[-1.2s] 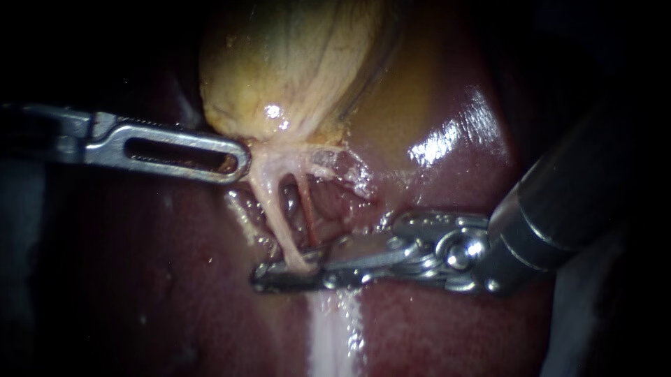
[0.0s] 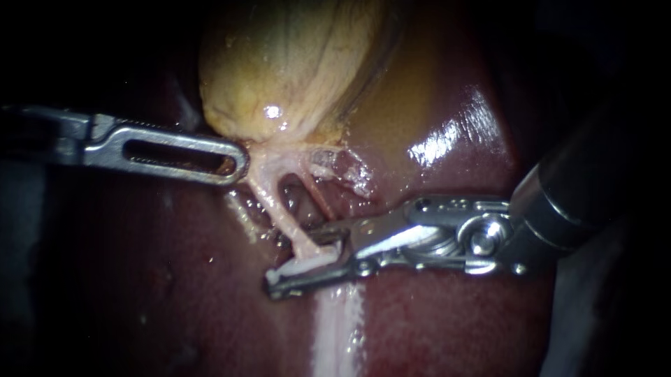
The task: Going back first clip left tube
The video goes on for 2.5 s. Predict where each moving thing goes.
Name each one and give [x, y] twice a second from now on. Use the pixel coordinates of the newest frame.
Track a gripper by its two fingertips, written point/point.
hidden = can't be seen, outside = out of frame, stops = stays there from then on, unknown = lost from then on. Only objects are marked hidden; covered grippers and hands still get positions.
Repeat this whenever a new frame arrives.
white surgical clip: [304, 263] [299, 271] [295, 275] [295, 275] [296, 276] [303, 281]
thick pale tube (cystic duct): [284, 220] [282, 224] [281, 227] [281, 227] [284, 229] [300, 230]
left gripper: [248, 163]/[244, 168] [249, 165]/[245, 169] [250, 166]/[245, 170] [250, 166]/[245, 171] [252, 170]/[248, 174] [278, 177]/[273, 180]
right gripper: [286, 237]/[266, 292] [289, 246]/[272, 303] [297, 246]/[285, 305] [315, 233]/[308, 293] [375, 190]/[369, 258] [395, 176]/[390, 247]

